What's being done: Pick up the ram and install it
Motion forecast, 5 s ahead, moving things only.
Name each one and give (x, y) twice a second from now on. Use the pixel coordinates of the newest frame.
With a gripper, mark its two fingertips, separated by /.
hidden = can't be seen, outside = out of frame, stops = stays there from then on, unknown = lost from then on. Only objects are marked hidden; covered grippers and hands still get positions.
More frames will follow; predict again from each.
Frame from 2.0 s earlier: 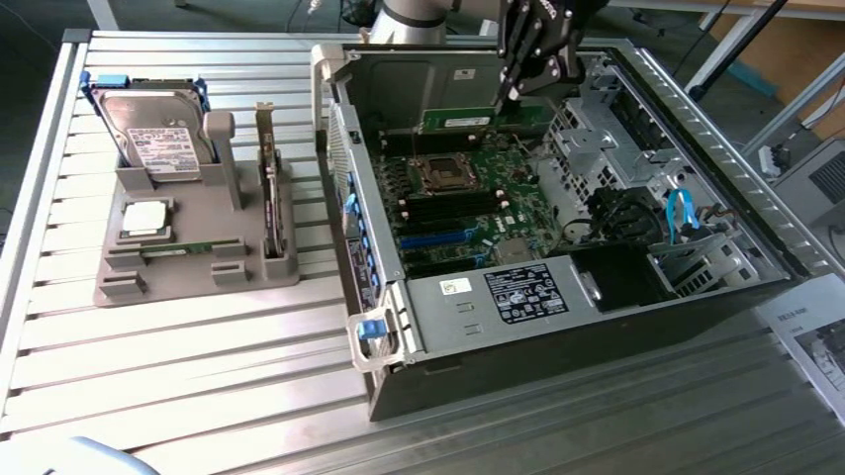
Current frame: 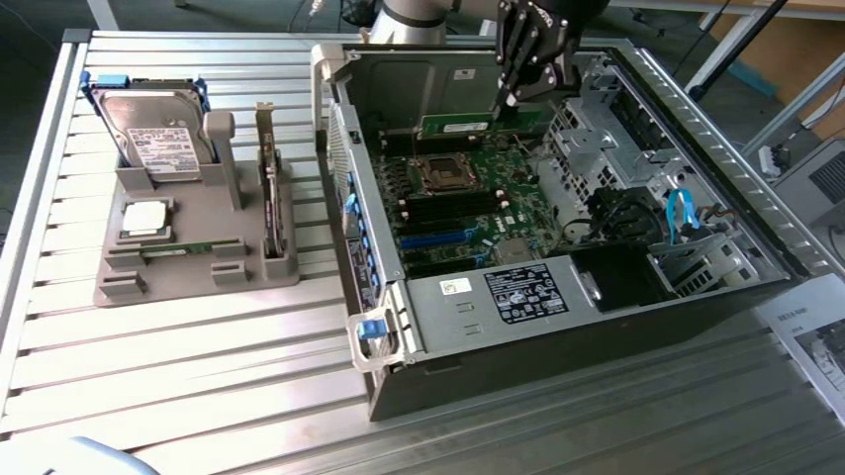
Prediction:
green RAM stick: (482, 124) (480, 129) (478, 134) (475, 139) (473, 144) (471, 149) (469, 153) (467, 157) (465, 162) stops
gripper: (500, 114)/(501, 115) (499, 118)/(499, 119) (497, 123)/(498, 124) (495, 128)/(495, 130) (493, 134)/(493, 135) (490, 140)/(491, 141) (489, 144)/(489, 146) (487, 149)/(487, 150) (485, 154)/(486, 155) (483, 157)/(484, 159) (482, 161)/(483, 162)

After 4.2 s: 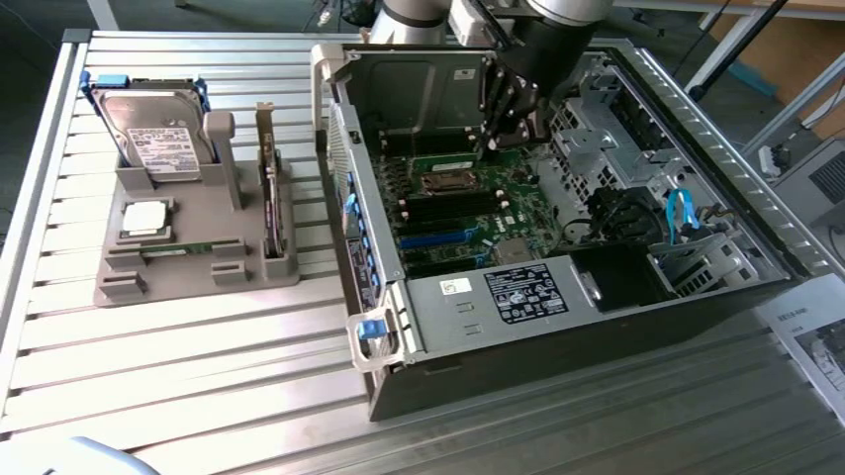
green RAM stick: (465, 164) (464, 166) (463, 168) (463, 170) (462, 172) (461, 176) (460, 179) (459, 180) (460, 181) (464, 181) (468, 181)
gripper: (484, 155)/(485, 156) (483, 159)/(483, 160) (482, 161)/(483, 162) (482, 162)/(482, 163) (481, 165)/(481, 166) (479, 168)/(480, 169) (478, 172)/(479, 173) (477, 174)/(477, 175) (478, 174)/(478, 175) (482, 174)/(483, 175) (486, 174)/(487, 175)

